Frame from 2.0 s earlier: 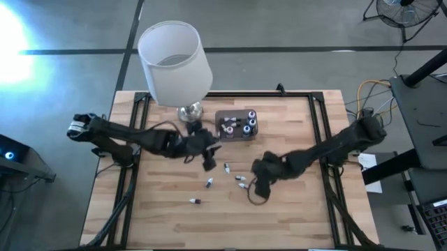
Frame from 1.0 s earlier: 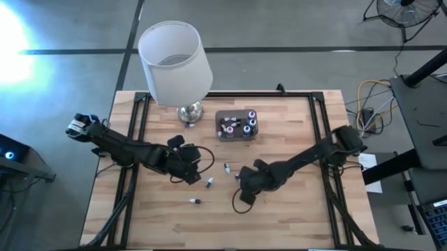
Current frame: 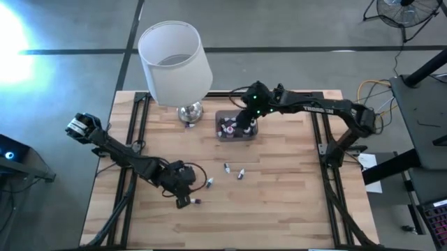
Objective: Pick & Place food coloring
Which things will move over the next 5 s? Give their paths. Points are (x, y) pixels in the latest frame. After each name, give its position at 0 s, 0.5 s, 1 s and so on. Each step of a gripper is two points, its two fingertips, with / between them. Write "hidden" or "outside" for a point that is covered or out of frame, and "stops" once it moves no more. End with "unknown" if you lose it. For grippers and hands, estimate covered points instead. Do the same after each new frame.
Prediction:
red food coloring bottle: (196, 202) (196, 202) hidden hidden hidden hidden (221, 132) stops
robot's left gripper: (193, 186)/(194, 191) (197, 200)/(196, 206) (198, 200)/(198, 205) (206, 173)/(206, 174) (225, 113)/(225, 114) (225, 109)/(228, 114) (211, 136)/(215, 142) (185, 127)/(190, 128) (183, 119)/(188, 119) (188, 118)/(193, 118) (191, 124)/(196, 124)
robot's right gripper: (236, 119)/(241, 114) (250, 127)/(257, 117) (253, 130)/(261, 119) (267, 119)/(275, 111) (269, 132)/(279, 125) (266, 136)/(275, 129) (263, 144)/(271, 136) stops

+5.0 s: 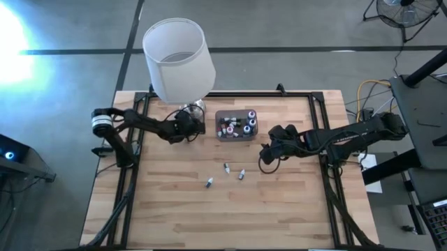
robot's left gripper: (191, 124)/(196, 124) (195, 142)/(200, 145) (205, 146)/(207, 151) (211, 147)/(212, 152) (206, 124)/(209, 129) (211, 130)/(215, 134) (203, 117)/(207, 121) (198, 123)/(203, 125) (197, 130)/(202, 131) (198, 132)/(202, 133) (207, 134)/(207, 134)
robot's right gripper: (262, 144)/(270, 137) (262, 151)/(270, 143) (262, 156)/(269, 148) (263, 158)/(269, 150) (263, 155)/(270, 148) (262, 154)/(270, 147) (264, 154)/(271, 147) stops

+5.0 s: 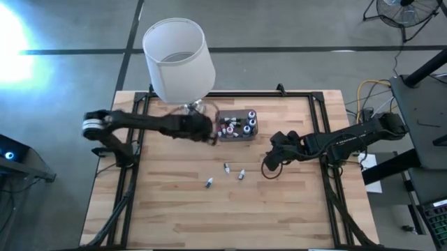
dark food coloring bottle: (241, 174) (241, 174) (241, 174) (241, 174) hidden hidden hidden hidden (235, 121) stops
robot's left gripper: (207, 134)/(207, 134) (235, 109)/(236, 109) (234, 110)/(239, 115) (212, 163)/(215, 170) (198, 172)/(201, 177) (198, 169)/(202, 174) (197, 168)/(201, 174) (189, 162)/(194, 168) stops
robot's right gripper: (266, 153)/(274, 145) (268, 151)/(275, 144) (269, 155)/(276, 147) (254, 183)/(251, 171) (245, 179)/(239, 170) (246, 176)/(241, 171) (242, 162)/(241, 161) (242, 119)/(242, 117) (237, 117)/(240, 110) stops

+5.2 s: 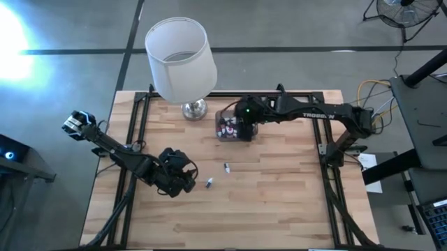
robot's left gripper: (192, 163)/(196, 169) (192, 163)/(196, 169) (196, 156)/(201, 161) (200, 143)/(205, 146) (206, 183)/(208, 189) (210, 179)/(215, 182) (210, 175)/(216, 179) (211, 178)/(216, 182) (210, 179)/(213, 182) (207, 179)/(209, 180) (212, 175)/(212, 175)
robot's right gripper: (236, 123)/(239, 116) (242, 142)/(243, 135) (249, 155)/(250, 148) (248, 163)/(252, 159) (242, 169)/(244, 163) (262, 168)/(265, 162) (272, 168)/(276, 163) (272, 168)/(275, 163) (271, 167)/(274, 163) (271, 167)/(274, 163) (268, 152)/(271, 149)

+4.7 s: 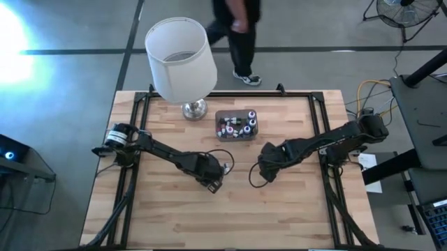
robot's left gripper: (208, 179)/(209, 180) (224, 166)/(224, 166) (240, 119)/(240, 119) (233, 109)/(234, 110) (234, 119)/(238, 122) (225, 164)/(225, 170) (232, 165)/(229, 170) (232, 166)/(228, 170) (230, 168)/(227, 172) (227, 169)/(227, 170) (237, 107)/(238, 107)
robot's right gripper: (271, 165)/(274, 161) (272, 142)/(275, 139) (278, 137)/(280, 134) (277, 138)/(279, 136) (277, 143)/(279, 141) (271, 159)/(273, 156) (271, 168)/(273, 161) (271, 168)/(273, 160) (271, 168)/(274, 160) (271, 167)/(274, 160) (270, 135)/(277, 129)

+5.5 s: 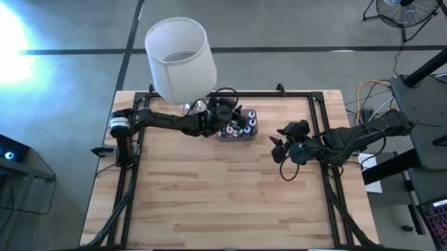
robot's left gripper: (236, 101)/(239, 103) (231, 117)/(234, 121) (196, 130)/(197, 133) (184, 144)/(182, 149) (170, 145)/(167, 150) (171, 147)/(169, 151) (175, 150)/(174, 154) (175, 146)/(174, 150) stops
robot's right gripper: (271, 137)/(277, 131) (271, 140)/(277, 134) (290, 120)/(296, 114) (296, 127)/(296, 120) (298, 134)/(297, 128) (296, 128)/(301, 123) (303, 121)/(307, 117) (296, 129)/(300, 124) (288, 133)/(292, 128) (287, 128)/(289, 124) (285, 135)/(286, 129)

